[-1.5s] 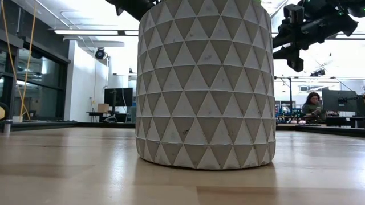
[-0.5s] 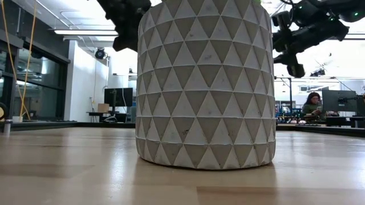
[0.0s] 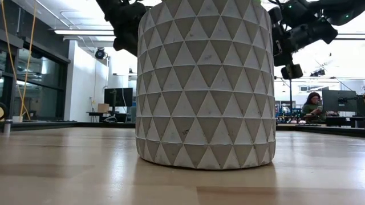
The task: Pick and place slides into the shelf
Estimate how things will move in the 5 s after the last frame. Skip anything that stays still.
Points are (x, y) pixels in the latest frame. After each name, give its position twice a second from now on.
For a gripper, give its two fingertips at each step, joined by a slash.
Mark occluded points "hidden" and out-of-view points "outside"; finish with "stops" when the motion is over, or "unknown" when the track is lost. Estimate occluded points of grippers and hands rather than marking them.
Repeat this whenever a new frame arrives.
robot's right gripper: (253, 53)/(256, 61) (239, 60)/(244, 70) (236, 62)/(241, 72) (237, 65)/(239, 70) (235, 67)/(236, 69) (235, 66)/(237, 70) (241, 60)/(245, 66) (289, 55)/(293, 62) (343, 46)/(346, 56) outside outside

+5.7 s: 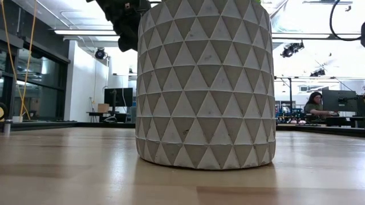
robot's left gripper: (145, 53)/(145, 47) (145, 51)/(145, 45) (146, 51)/(145, 45) (146, 50)/(146, 44) (154, 34)/(153, 27) outside outside outside outside outside outside

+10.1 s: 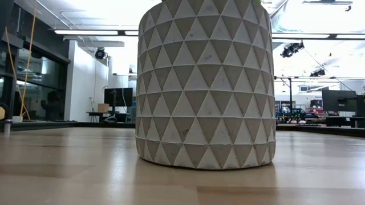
robot's left gripper: outside outside outside outside (179, 8)/(179, 8) (173, 17)/(171, 12) (186, 0)/outside outside outside outside outside
robot's right gripper: outside outside outside outside/(291, 1) outside/(275, 1) outside outside outside outside outside outside

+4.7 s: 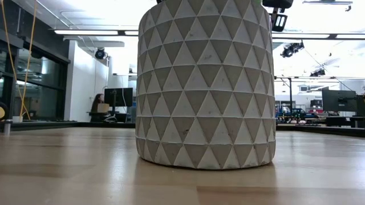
robot's right gripper: outside (274, 4)/(271, 15) outside outside outside outside outside outside outside outside (264, 12)/(264, 13)

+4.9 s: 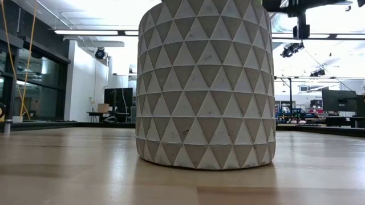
robot's right gripper: (265, 7)/(265, 8) (254, 13)/(254, 14) (241, 20)/(241, 21) (237, 23)/(237, 24) (240, 25)/(241, 26) (243, 32)/(244, 33) (240, 41)/(241, 41) (233, 40)/(233, 40) (236, 43)/(237, 44) stops

